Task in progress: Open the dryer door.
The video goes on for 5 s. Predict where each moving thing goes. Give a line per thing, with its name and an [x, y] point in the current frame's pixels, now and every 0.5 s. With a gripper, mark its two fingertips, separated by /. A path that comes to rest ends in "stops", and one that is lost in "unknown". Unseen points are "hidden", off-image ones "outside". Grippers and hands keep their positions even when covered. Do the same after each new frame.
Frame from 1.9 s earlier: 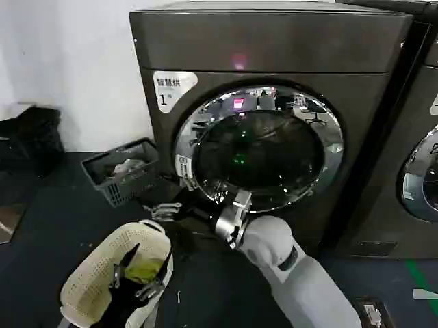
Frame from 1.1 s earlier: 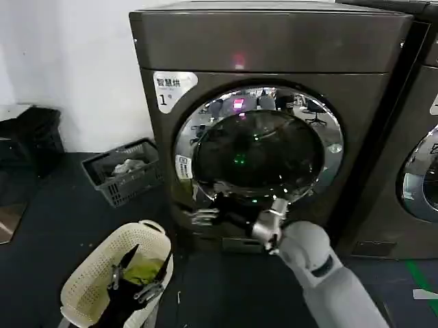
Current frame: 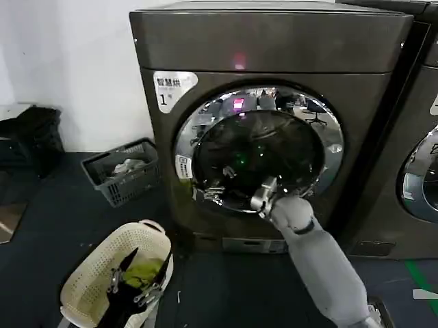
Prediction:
round chrome-rimmed glass dryer door: [259, 149] [259, 149] [259, 149] [258, 152] [256, 158] [254, 166] [250, 176] [259, 189] [274, 200] [276, 201] [298, 212]
left gripper: [138, 247]/[171, 252] [137, 247]/[171, 251] [130, 240]/[161, 247] [120, 234]/[151, 243] [100, 227]/[130, 235] [72, 217]/[100, 223] [73, 208]/[101, 213] [96, 200]/[123, 206] [134, 192]/[157, 202] [177, 199]/[196, 219] [215, 205]/[235, 231]
right gripper: [208, 164]/[188, 183] [196, 167]/[177, 187] [192, 168]/[173, 188] [189, 173]/[171, 195] [186, 184]/[172, 212] [185, 197]/[176, 233] [187, 217]/[186, 260] [208, 241]/[205, 293] [240, 251]/[238, 298] [285, 229]/[281, 269] outside

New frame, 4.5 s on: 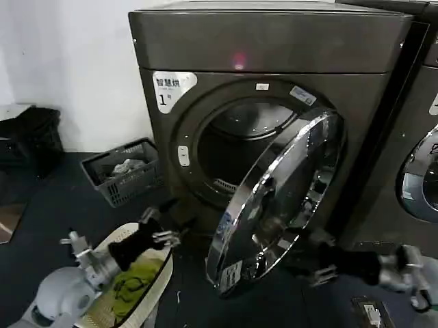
round chrome-rimmed glass dryer door: [276, 201] [298, 212] [320, 223] [354, 230] [385, 230] [404, 228] [417, 221] [419, 206] [413, 200] stops
left gripper: [177, 199]/[196, 219] [215, 205]/[235, 231] [252, 211]/[273, 243] [297, 212]/[314, 243] [333, 210]/[355, 241] [356, 203]/[378, 234] [363, 194]/[389, 223] [363, 180]/[387, 208] [331, 169]/[355, 203] [267, 179]/[292, 206] [202, 201]/[221, 228]

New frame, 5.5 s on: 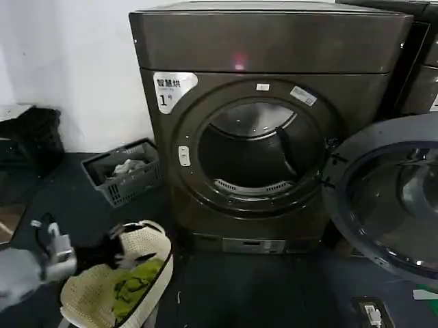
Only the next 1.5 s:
left gripper: [146, 226]/[156, 254] [114, 243]/[120, 273] [83, 259]/[85, 292] [81, 260]/[82, 292]

